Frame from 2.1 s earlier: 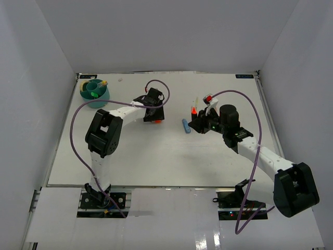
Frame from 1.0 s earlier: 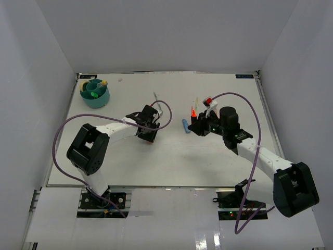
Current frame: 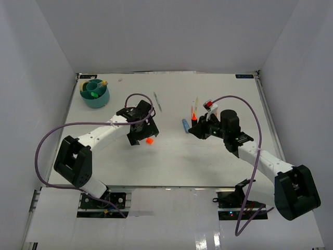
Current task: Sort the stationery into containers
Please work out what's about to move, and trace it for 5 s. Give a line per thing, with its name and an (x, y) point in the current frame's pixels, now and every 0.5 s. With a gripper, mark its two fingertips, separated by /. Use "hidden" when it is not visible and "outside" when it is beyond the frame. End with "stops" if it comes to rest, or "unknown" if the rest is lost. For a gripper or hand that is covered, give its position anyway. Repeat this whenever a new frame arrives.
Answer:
orange highlighter cap: (149, 141) (149, 141) (149, 141) (149, 141) (150, 137) (151, 126) (151, 118) (152, 113) stops
black highlighter with orange tip: (195, 122) (195, 122) (195, 123) (195, 123) (191, 124) (177, 130) (166, 131) (159, 129) (156, 127) stops
robot's left gripper: (139, 143)/(155, 136) (139, 145)/(151, 135) (143, 145)/(151, 137) (145, 144)/(152, 137) (148, 142)/(151, 139) (147, 129)/(150, 125) (149, 114)/(152, 112) (149, 111)/(153, 109) stops
robot's right gripper: (189, 129)/(190, 128) (189, 130)/(191, 129) (189, 130)/(190, 129) (189, 131)/(190, 130) (188, 131)/(190, 130) (176, 139)/(178, 137) (160, 145)/(161, 143) (154, 138)/(155, 137) (153, 136)/(154, 135) (152, 134)/(153, 133) (152, 133)/(154, 132)

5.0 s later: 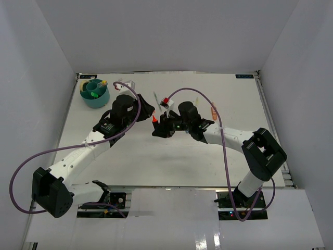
orange highlighter cap: (152, 111) (153, 112) (155, 113) (156, 113) (157, 112) (159, 109) (161, 108) (162, 108) (163, 107) (164, 105) (165, 102)
black highlighter with orange tip: (156, 124) (157, 123) (157, 122) (158, 121) (159, 119) (161, 117) (163, 115) (164, 115) (165, 114) (166, 112) (167, 110)
robot's left gripper: (149, 109)/(154, 108) (150, 111)/(155, 109) (153, 112)/(157, 111) (154, 112)/(158, 112) (155, 111)/(159, 111) (157, 108)/(162, 108) (158, 108)/(163, 109) (160, 108)/(165, 109) (161, 108)/(166, 108) (163, 107)/(167, 108) (164, 105)/(169, 106)
robot's right gripper: (152, 133)/(154, 132) (153, 132)/(154, 131) (153, 131)/(154, 129) (153, 129)/(154, 128) (154, 127)/(155, 126) (155, 123)/(156, 122) (157, 124)/(157, 122) (158, 124)/(159, 122) (159, 122)/(160, 121) (160, 121)/(161, 119) (161, 118)/(162, 116)

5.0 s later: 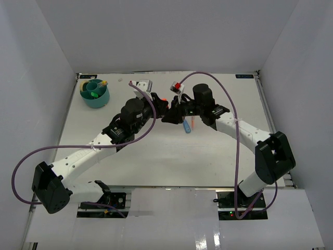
orange highlighter cap: (164, 102) (166, 102) (164, 99) (164, 95) (167, 90) (167, 90) (168, 97) (167, 101) stops
black highlighter with orange tip: (166, 110) (168, 109) (166, 107) (165, 103) (168, 98) (169, 98) (170, 105) (170, 108) stops
robot's left gripper: (164, 105)/(169, 106) (166, 105)/(171, 106) (163, 105)/(168, 105) (162, 104)/(166, 104) (158, 125)/(171, 127) (147, 121)/(160, 124) (154, 109)/(163, 115) (159, 101)/(166, 107) (164, 100)/(168, 104) (166, 100)/(170, 103) (169, 102)/(171, 104)
robot's right gripper: (161, 118)/(162, 116) (162, 117)/(163, 116) (161, 115)/(161, 113) (160, 113)/(161, 111) (163, 101)/(164, 99) (163, 103)/(164, 101) (165, 113)/(165, 111) (165, 116)/(165, 114) stops

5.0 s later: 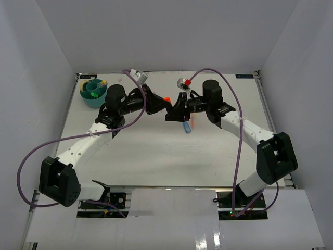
orange highlighter cap: (168, 102) (164, 101) hidden hidden hidden hidden (99, 95) (99, 95) hidden hidden hidden
black highlighter with orange tip: (170, 109) (166, 109) hidden hidden hidden hidden hidden (99, 97) hidden hidden hidden
robot's left gripper: (169, 102)/(171, 104) (166, 102)/(168, 103) (114, 89)/(117, 89) (92, 87)/(94, 86) (89, 86)/(91, 84) (90, 85)/(92, 83) (88, 89)/(97, 81) (83, 82)/(97, 72) (107, 109)/(121, 103) (115, 120)/(129, 116) (117, 120)/(130, 116)
robot's right gripper: (165, 118)/(165, 117) (166, 124)/(167, 113) (174, 123)/(181, 113) (175, 123)/(184, 114) (176, 123)/(184, 113) (176, 124)/(184, 114) (176, 124)/(184, 115) (180, 120)/(191, 111) (188, 120)/(204, 115) (191, 123)/(199, 122) (192, 120)/(195, 120)

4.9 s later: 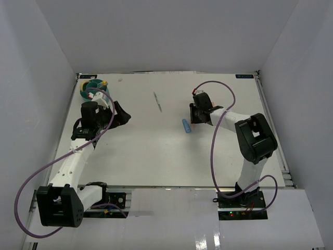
thin orange pen: (193, 118) (192, 117) (190, 117) (188, 118) (185, 116) (181, 112) (173, 115) (164, 119) (162, 117) (131, 99) hidden
robot's left gripper: (116, 120)/(130, 116) (118, 121)/(131, 117) (123, 120)/(135, 117) (124, 121)/(136, 117) (124, 122)/(136, 118) (135, 117)/(146, 113) (151, 109)/(161, 105) (158, 110)/(162, 108) (159, 108)/(160, 107) (123, 91)/(125, 90) (91, 64)/(92, 63)
robot's right gripper: (192, 120)/(196, 120) (193, 120)/(194, 120) (193, 115)/(194, 115) (188, 122)/(192, 122) (187, 121)/(189, 120) (185, 117)/(186, 116) (167, 122)/(167, 122) (164, 120)/(165, 119) (162, 121)/(166, 117) (169, 118)/(181, 112) (178, 118)/(191, 114)

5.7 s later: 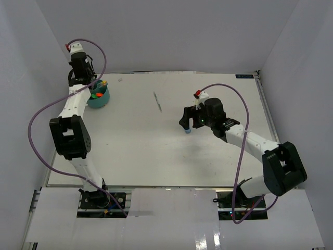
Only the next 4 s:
thin yellow pen: (196, 107) (196, 107) hidden hidden hidden hidden hidden (155, 105) (119, 96)
robot's left gripper: (82, 69)/(84, 69) (86, 79)/(93, 77) (83, 76)/(98, 70) (114, 103)/(127, 97) (130, 108)/(143, 103) (148, 106)/(159, 100) (159, 100)/(166, 97) (160, 97)/(161, 97) (114, 83)/(115, 83)
robot's right gripper: (180, 122)/(193, 118) (183, 121)/(197, 118) (185, 113)/(200, 112) (191, 115)/(202, 115) (198, 114)/(198, 114) (184, 115)/(185, 115) (168, 118)/(169, 117) (165, 118)/(168, 116) (163, 124)/(175, 115)

